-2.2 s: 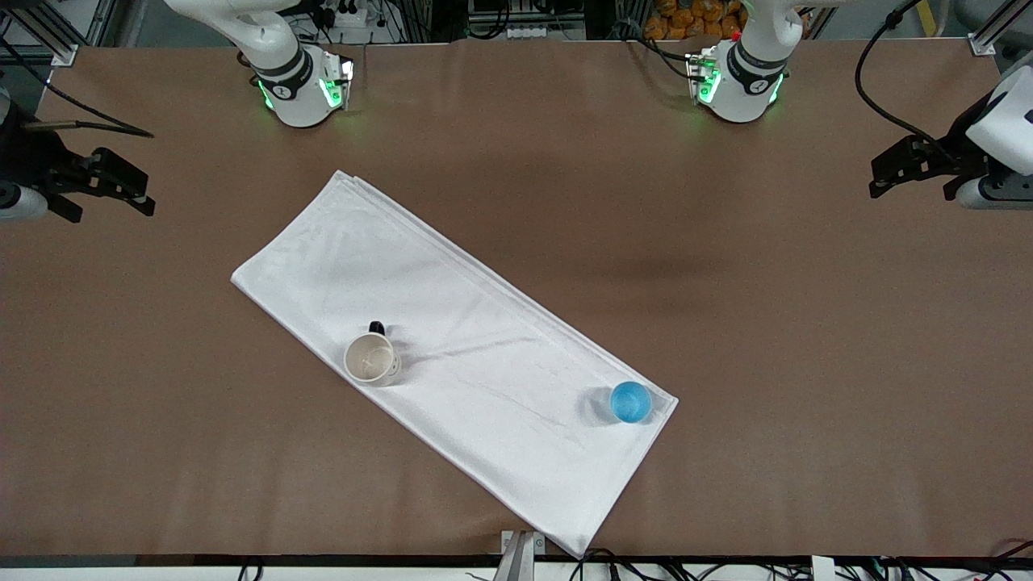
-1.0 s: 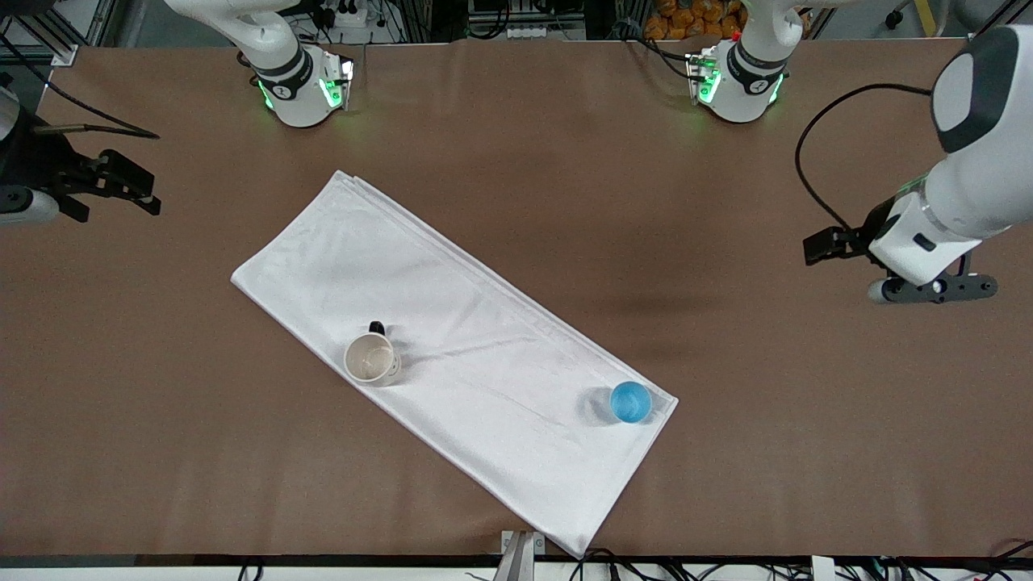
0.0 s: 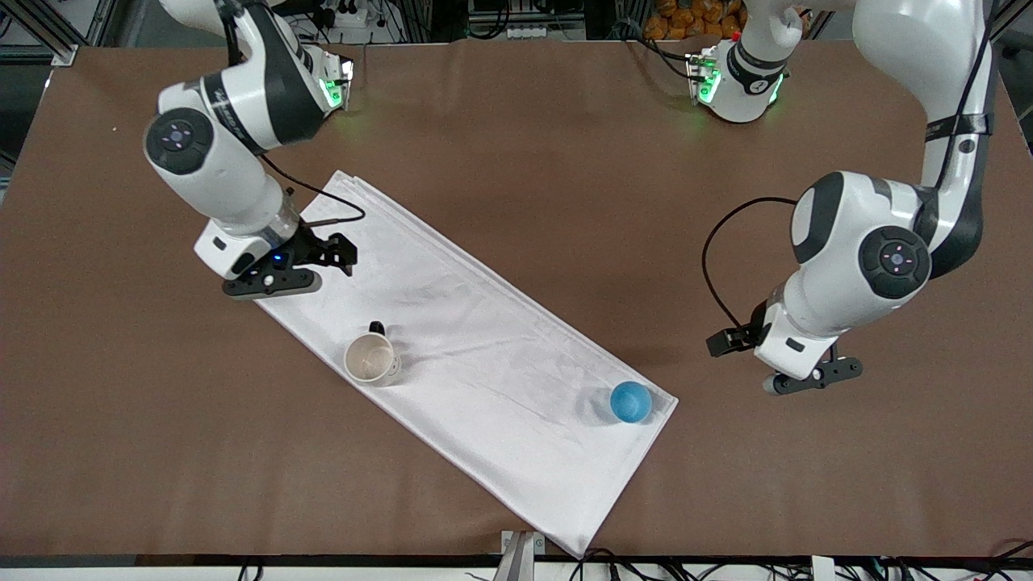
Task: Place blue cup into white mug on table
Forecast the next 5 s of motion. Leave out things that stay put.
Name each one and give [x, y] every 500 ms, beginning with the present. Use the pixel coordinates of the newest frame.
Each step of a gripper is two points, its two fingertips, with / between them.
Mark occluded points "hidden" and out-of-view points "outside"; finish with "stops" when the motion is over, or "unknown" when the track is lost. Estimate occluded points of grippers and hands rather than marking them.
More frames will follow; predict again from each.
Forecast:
white mug with black handle: [373, 358] [373, 358] [373, 358] [374, 359] [380, 365] [444, 343] [524, 306] [561, 288] [573, 286] stops
blue cup: [631, 402] [631, 402] [631, 402] [631, 402] [633, 400] [638, 398] [649, 389] [660, 364] [655, 330] [633, 300] [599, 294]
robot's left gripper: [718, 351]/[766, 339] [678, 380]/[723, 366] [650, 391]/[692, 376] [642, 393]/[682, 379] [637, 396]/[667, 384] [649, 392]/[651, 391] [658, 389]/[660, 388] [679, 366]/[681, 365] [671, 328]/[673, 328] [653, 296]/[655, 295] [615, 291]/[618, 291]
robot's right gripper: [295, 278]/[347, 272] [340, 305]/[386, 301] [348, 327]/[392, 324] [355, 335]/[394, 333] [373, 339]/[382, 339] [433, 327]/[442, 326] [527, 275]/[536, 274] [555, 263]/[564, 262] [568, 263]/[578, 262] [559, 254]/[595, 255] [517, 237]/[566, 237]

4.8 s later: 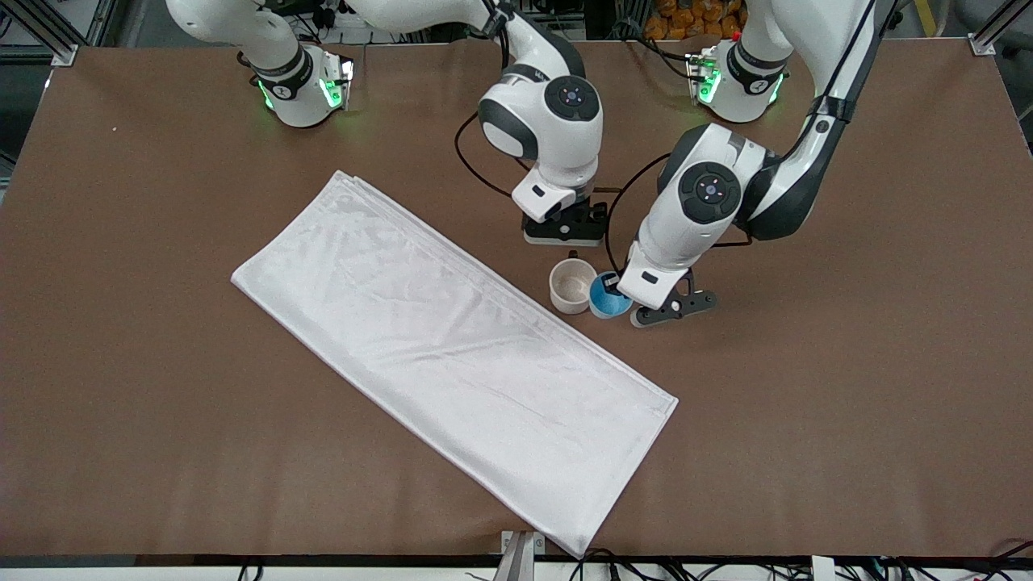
blue cup: [609, 295] [589, 292] [581, 288] stops
robot's left gripper: [626, 293]/[628, 293] [604, 288]/[606, 288] [595, 283]/[597, 283] [593, 282]/[595, 282] [596, 270]/[598, 270] [596, 273]/[598, 273] [589, 280]/[610, 273] [642, 316]/[687, 304] [770, 316]/[822, 312] [795, 246]/[849, 241] [828, 232]/[886, 227]
robot's right gripper: [540, 238]/[586, 240] [457, 230]/[512, 232] [339, 231]/[402, 231] [218, 252]/[284, 250] [139, 257]/[207, 255] [126, 259]/[194, 257] [116, 255]/[184, 252] [112, 254]/[179, 252] [97, 253]/[164, 252] [83, 249]/[151, 248] [84, 246]/[151, 245]

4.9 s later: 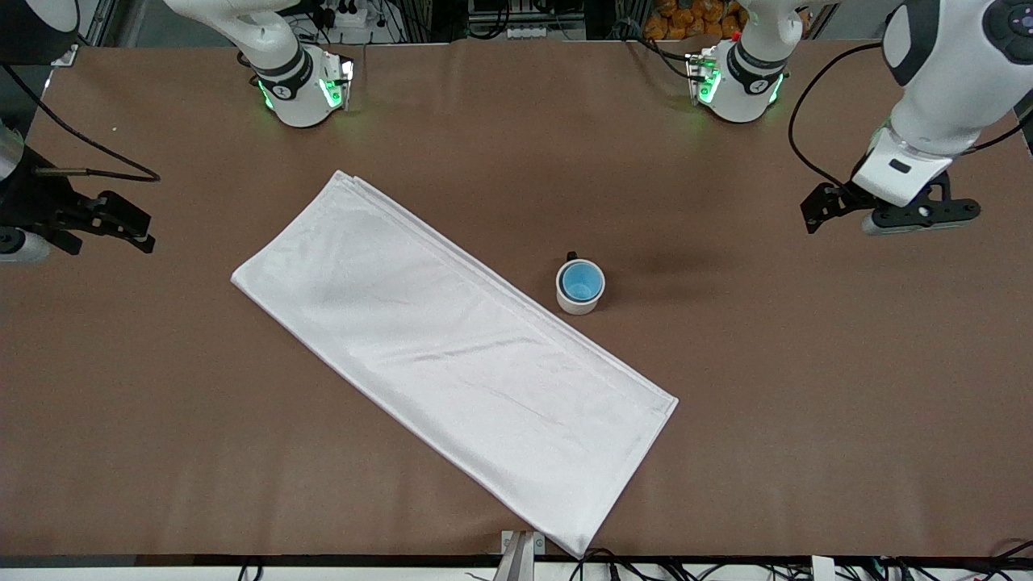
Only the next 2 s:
robot's left gripper: [812, 230]/[868, 224] [892, 230]/[960, 227] [889, 208]/[955, 209] stops
robot's right gripper: [82, 248]/[150, 247] [82, 232]/[149, 230] stops

